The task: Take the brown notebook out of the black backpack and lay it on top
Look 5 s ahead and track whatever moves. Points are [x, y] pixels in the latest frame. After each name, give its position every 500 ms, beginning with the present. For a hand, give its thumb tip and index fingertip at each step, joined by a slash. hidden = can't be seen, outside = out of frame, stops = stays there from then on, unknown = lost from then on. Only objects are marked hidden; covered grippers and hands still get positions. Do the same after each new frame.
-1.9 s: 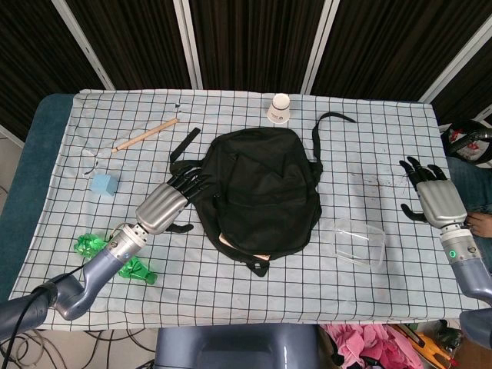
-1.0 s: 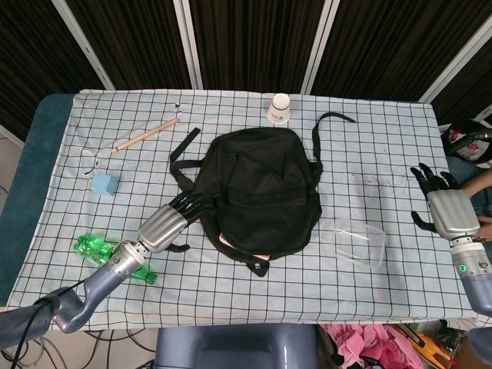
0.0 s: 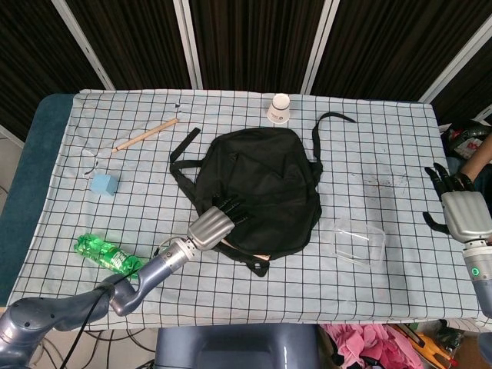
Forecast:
left robot hand: [230, 246]/[253, 217] [242, 243]/[263, 220] [246, 239]/[261, 220] [252, 233]/[263, 217] [249, 218]/[256, 206] [230, 195]/[237, 183] [221, 184]/[226, 170] [230, 182]/[234, 169] [237, 179]/[239, 167] stops
right robot hand: [424, 212]/[426, 168] [427, 214]/[429, 169] [430, 214]/[431, 170] [430, 216]/[431, 172] [429, 218]/[430, 173] [407, 228]/[402, 184] [360, 247]/[345, 205] [312, 264]/[290, 227] [283, 253]/[262, 220] [274, 244]/[256, 214] [270, 240]/[253, 213]

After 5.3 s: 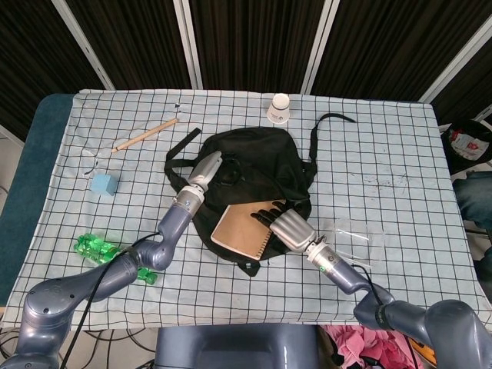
brown spiral notebook: [250, 220] [249, 219] [248, 218] [246, 213] [258, 213] [289, 213] [333, 185] [380, 149] [332, 168] [284, 193] [268, 215]
left robot hand: [238, 178]/[241, 167] [239, 179]/[242, 167] [240, 179]/[242, 168] [236, 178]/[239, 165] [233, 176]/[236, 163] [237, 180]/[241, 167] [234, 201]/[244, 175] [228, 227]/[246, 184] [193, 225]/[204, 175] [165, 210]/[170, 156] [163, 204]/[167, 152]
right robot hand: [268, 240]/[251, 214] [262, 237]/[249, 219] [257, 233]/[249, 224] [254, 233]/[253, 220] [275, 222]/[277, 207] [311, 217]/[312, 203] [355, 189]/[360, 175] [401, 155]/[410, 141] [340, 175]/[341, 158] [281, 204]/[273, 185] [273, 230]/[259, 210]

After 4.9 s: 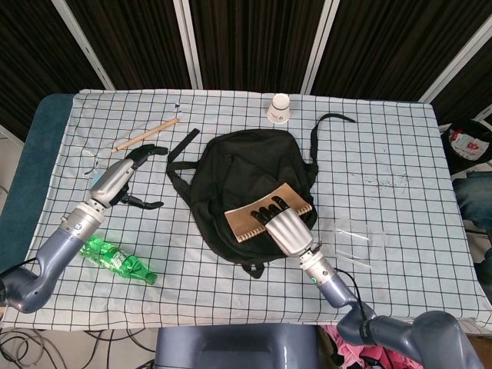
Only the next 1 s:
left robot hand: [163, 204]/[168, 151] [161, 205]/[166, 153] [103, 224]/[100, 170]
right robot hand: [265, 229]/[251, 213] [304, 232]/[288, 196] [415, 225]/[420, 178]

